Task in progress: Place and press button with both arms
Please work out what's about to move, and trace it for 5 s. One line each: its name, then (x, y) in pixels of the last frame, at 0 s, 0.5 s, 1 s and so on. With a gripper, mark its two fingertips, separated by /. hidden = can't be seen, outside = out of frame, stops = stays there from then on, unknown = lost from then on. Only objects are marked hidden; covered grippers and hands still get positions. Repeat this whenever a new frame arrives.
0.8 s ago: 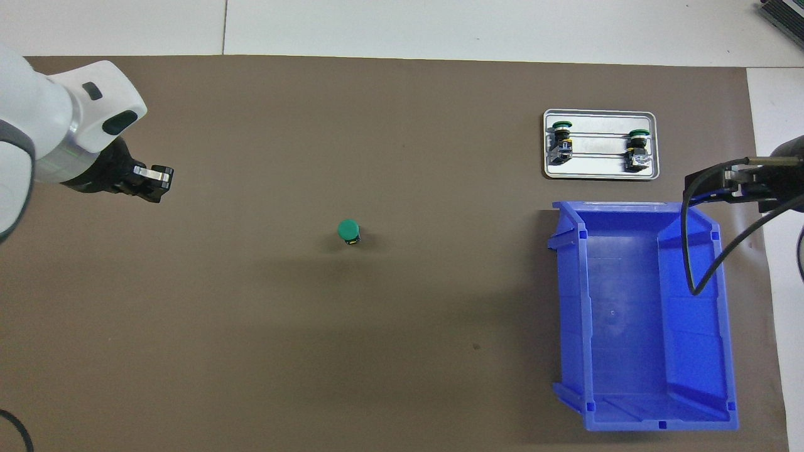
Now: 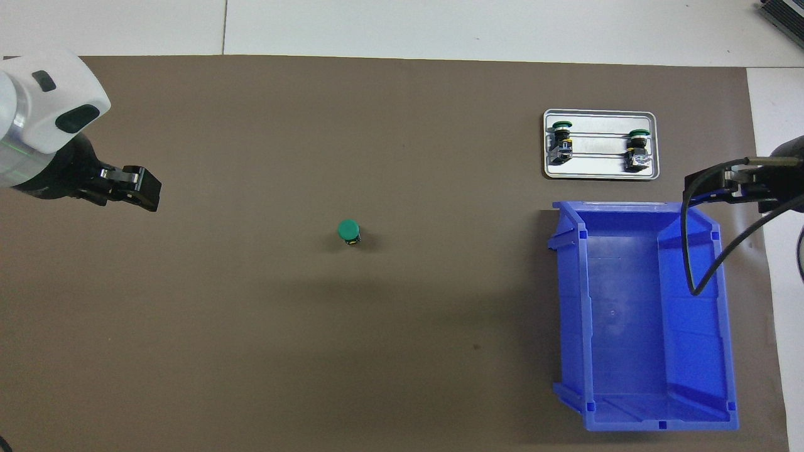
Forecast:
green push button: (349, 232) (349, 232) (349, 232) (349, 232) hidden hidden hidden hidden hidden hidden (624, 266)
robot's right gripper: (755, 212)/(683, 207) (676, 202)/(609, 201) (458, 219)/(403, 213) (404, 210)/(355, 207) (378, 215)/(333, 216) (373, 222)/(341, 224) (378, 212)/(360, 213) (526, 165)/(504, 165) (660, 201)/(639, 203) (648, 255)/(630, 257) (628, 270)/(611, 270)

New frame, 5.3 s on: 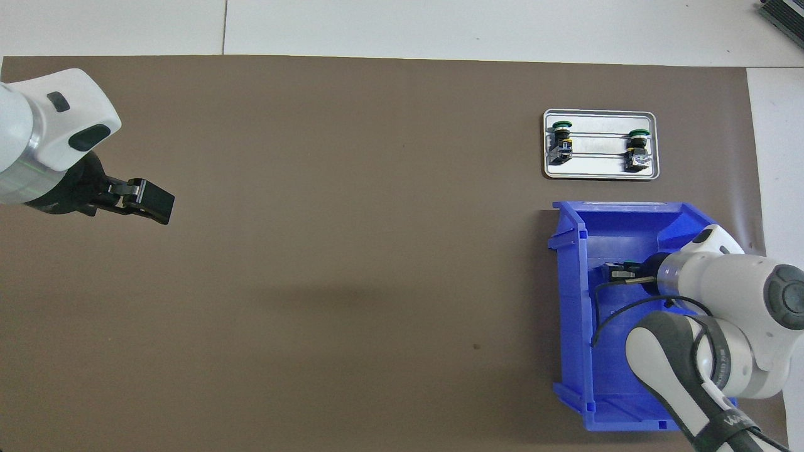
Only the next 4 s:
robot's left gripper: (162, 215)/(93, 208) (162, 215)/(93, 208) (162, 215)/(93, 208) (162, 215)/(93, 208) (162, 215)/(93, 208) (162, 215)/(93, 208) (162, 215)/(93, 208) (128, 209)/(58, 207) (102, 191)/(33, 194)
robot's right gripper: (628, 272)/(609, 272) (673, 242)/(623, 241) (734, 226)/(675, 218) (786, 211)/(717, 201) (774, 213)/(707, 203) (764, 212)/(696, 204) (765, 212)/(697, 204) (766, 211)/(697, 206) (765, 215)/(696, 211)

